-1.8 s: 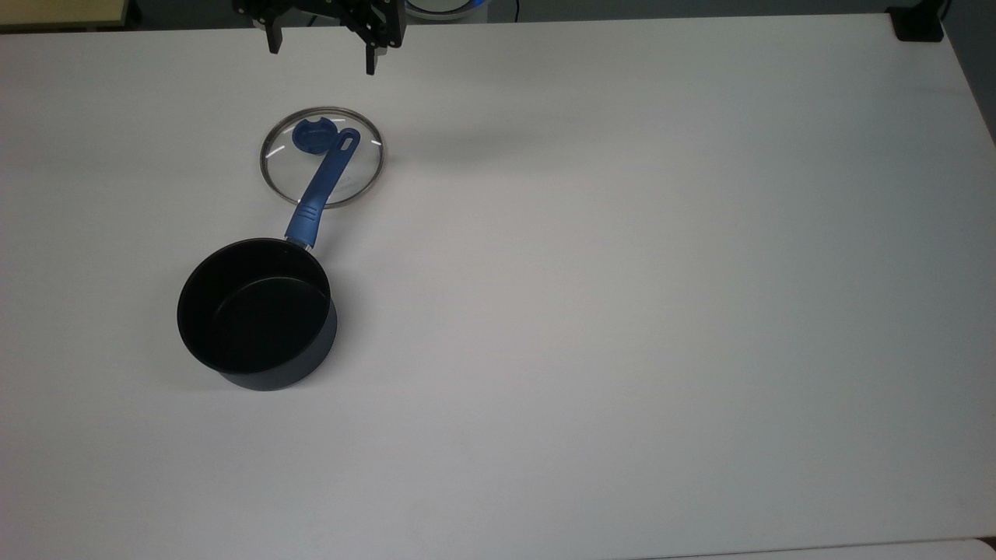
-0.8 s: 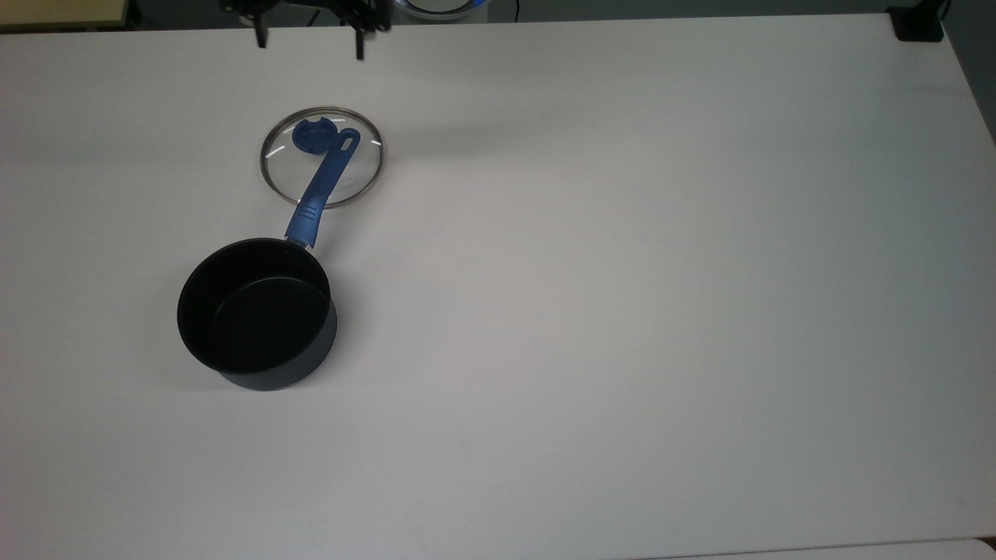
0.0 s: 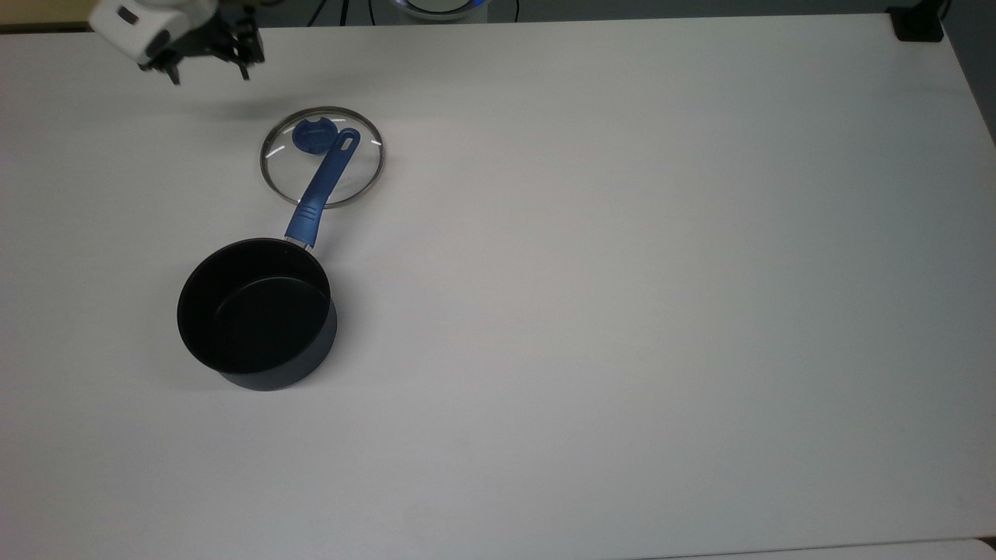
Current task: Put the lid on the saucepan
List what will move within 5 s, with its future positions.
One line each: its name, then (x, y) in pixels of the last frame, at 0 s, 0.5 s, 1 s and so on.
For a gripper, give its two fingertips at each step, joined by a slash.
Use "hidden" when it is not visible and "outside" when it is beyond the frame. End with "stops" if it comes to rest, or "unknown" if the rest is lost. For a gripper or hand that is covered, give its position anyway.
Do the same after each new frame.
gripper: (180, 79)/(244, 75) (238, 113)/(302, 107) (283, 128)/(346, 117) (286, 142)/(348, 131) (304, 151)/(354, 143) (311, 151)/(342, 146) (279, 120)/(342, 115) (281, 118)/(344, 116) (286, 118)/(344, 115) (296, 120)/(338, 119) (283, 116)/(342, 116)

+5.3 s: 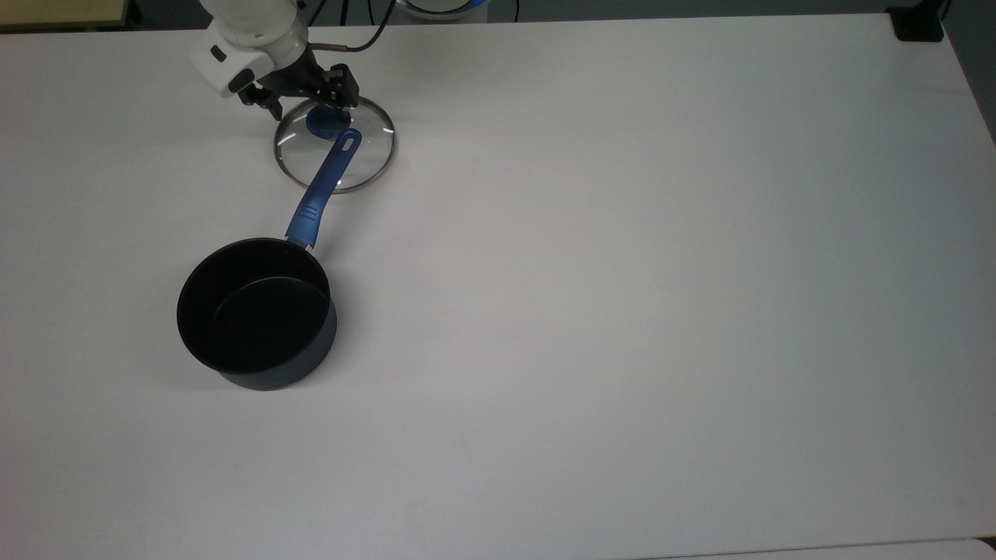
glass lid with blue knob: (335, 142) (335, 142) (339, 142) (336, 139) (329, 117) (258, 94) (194, 124) (230, 223) (246, 283) (253, 299) (258, 303)
gripper: (282, 114)/(342, 115) (293, 116)/(352, 119) (312, 127)/(369, 129) (322, 132)/(361, 134) (318, 115)/(349, 116) (242, 93)/(274, 95) (157, 114)/(192, 121) (222, 221)/(256, 232) (225, 276)/(257, 292) (240, 288)/(270, 305) (230, 289)/(275, 316)

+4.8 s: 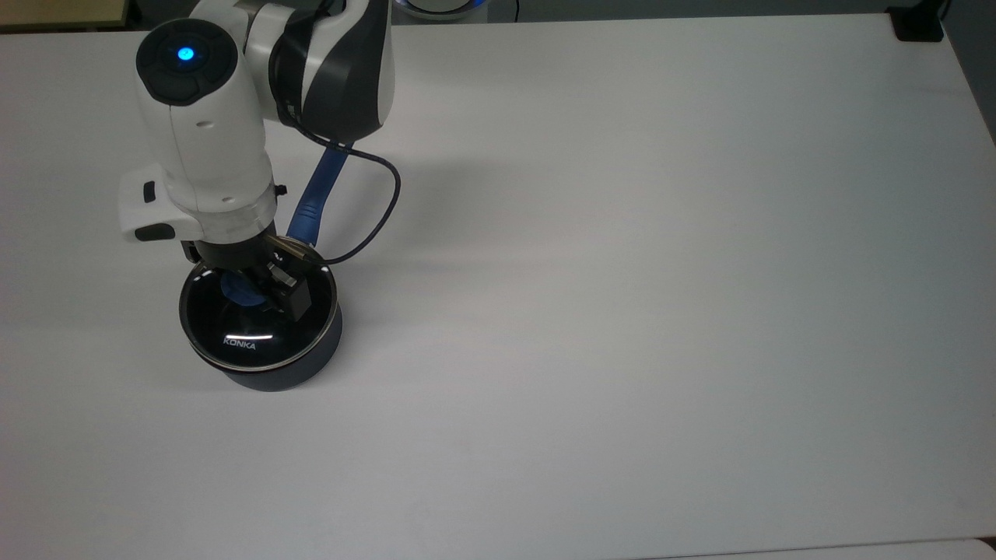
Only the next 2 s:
gripper: (239, 292)/(270, 310) (220, 279)/(280, 318) (162, 144)/(225, 191) outside/(298, 20) (274, 13)/(363, 28)

